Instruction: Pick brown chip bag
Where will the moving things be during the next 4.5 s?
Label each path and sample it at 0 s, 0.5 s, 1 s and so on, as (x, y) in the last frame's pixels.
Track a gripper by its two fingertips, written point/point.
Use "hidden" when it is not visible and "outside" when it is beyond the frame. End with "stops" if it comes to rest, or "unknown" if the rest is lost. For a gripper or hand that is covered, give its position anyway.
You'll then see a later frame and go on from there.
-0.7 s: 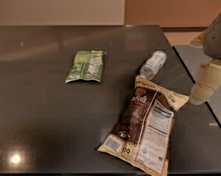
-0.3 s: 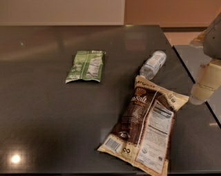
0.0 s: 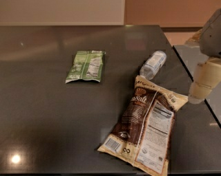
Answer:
brown chip bag: (144, 125) (144, 125) (144, 125) (144, 125) (144, 125) (145, 125) (145, 125) (145, 123) (146, 116) (145, 106)
robot gripper: (185, 44)/(192, 102) (170, 53)/(185, 108) (155, 63)/(177, 117) (143, 73)/(169, 125) (137, 79)/(165, 128) (140, 84)/(161, 124) (142, 90)/(157, 120) (145, 95)/(153, 115) (147, 91)/(151, 106) (148, 80)/(151, 94)

